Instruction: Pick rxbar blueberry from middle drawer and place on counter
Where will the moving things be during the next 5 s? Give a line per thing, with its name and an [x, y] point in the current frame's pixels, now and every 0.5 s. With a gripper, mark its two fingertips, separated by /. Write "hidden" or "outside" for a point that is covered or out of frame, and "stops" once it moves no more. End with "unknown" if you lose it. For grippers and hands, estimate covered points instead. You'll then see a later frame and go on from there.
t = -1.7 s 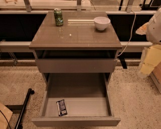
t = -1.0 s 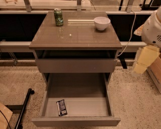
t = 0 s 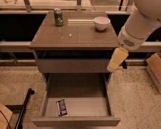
yellow two-finger gripper: [110, 71]/[125, 38] [102, 73]/[120, 44] [95, 75]/[115, 50] [89, 77]/[111, 56] [83, 80]/[107, 62] [75, 84]/[99, 70] [68, 88]/[92, 77] [68, 88]/[92, 78] [63, 89]/[88, 81] [60, 91]/[84, 85] [58, 94]/[82, 89]

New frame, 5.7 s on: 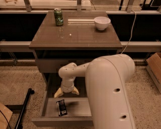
blue RXBAR snack bar: [62, 108] [62, 108] [62, 108] [62, 108] [62, 108] [63, 107] [65, 107] [67, 103] [71, 98] [80, 92] [91, 83]
yellow two-finger gripper: [55, 98]/[78, 94] [54, 102]/[77, 99] [54, 106]/[76, 104] [53, 110]/[75, 107] [55, 111]/[73, 108] [60, 111]/[71, 109] [63, 111]/[70, 109] [65, 107]/[71, 106] [70, 102]/[75, 102] [80, 97]/[84, 97] [90, 88]/[95, 89]

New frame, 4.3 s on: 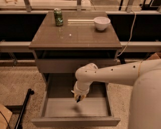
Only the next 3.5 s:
blue RXBAR snack bar: [77, 95] [87, 86] [97, 69] [96, 48] [94, 32] [92, 24] [91, 24] [88, 41]
yellow two-finger gripper: [76, 100]/[81, 100] [87, 91]/[92, 92] [96, 75]/[101, 75] [97, 55]/[102, 54] [95, 39]/[100, 39] [92, 31]/[97, 30] [92, 31]/[97, 30] [87, 31]/[104, 29]

